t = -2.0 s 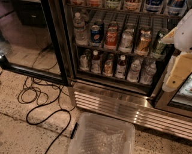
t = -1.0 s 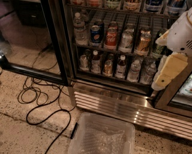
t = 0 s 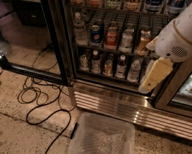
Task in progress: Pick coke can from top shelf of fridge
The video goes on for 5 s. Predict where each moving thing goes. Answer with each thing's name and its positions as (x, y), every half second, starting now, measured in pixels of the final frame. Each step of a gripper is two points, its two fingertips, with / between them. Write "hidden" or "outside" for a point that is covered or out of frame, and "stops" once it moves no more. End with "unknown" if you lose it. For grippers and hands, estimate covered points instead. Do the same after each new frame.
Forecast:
robot gripper: (142, 91)/(146, 46) (113, 91)/(126, 55) (104, 88)/(118, 54) (88, 86)/(104, 59) (81, 83)/(100, 58) (78, 80)/(97, 56) (70, 68)/(93, 50) (72, 65)/(95, 47) (71, 49)/(98, 32) (70, 29)/(99, 14) (70, 11)/(96, 0)

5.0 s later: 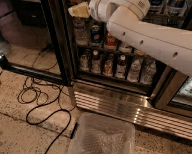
robot gripper: (70, 11)/(96, 0) (60, 7)/(85, 0) (53, 5)/(78, 0) (52, 4)/(76, 0) (57, 1)/(80, 0) (61, 0)/(83, 0) (62, 0)/(84, 0) (64, 0)/(85, 0) outside outside outside

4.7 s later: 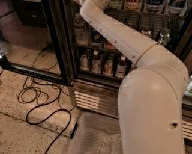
red coke can: (77, 1) (77, 1) (77, 1) (77, 1) hidden hidden (76, 0) (76, 0) (77, 4) (79, 8) (80, 9)

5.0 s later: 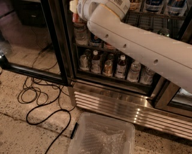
red coke can: (80, 9) (80, 21) (79, 31) (79, 41) (78, 57) (77, 55) (76, 55) (84, 52) (95, 51) (105, 52) (110, 56)
robot gripper: (71, 6)/(87, 7) (70, 18)/(88, 21) (69, 28)/(88, 31) (68, 39)/(88, 42) (68, 53)/(88, 57) (66, 52)/(87, 56) (65, 51)/(86, 56) (73, 48)/(94, 53) (84, 45)/(104, 52) (95, 45)/(115, 54) (100, 49)/(119, 59)

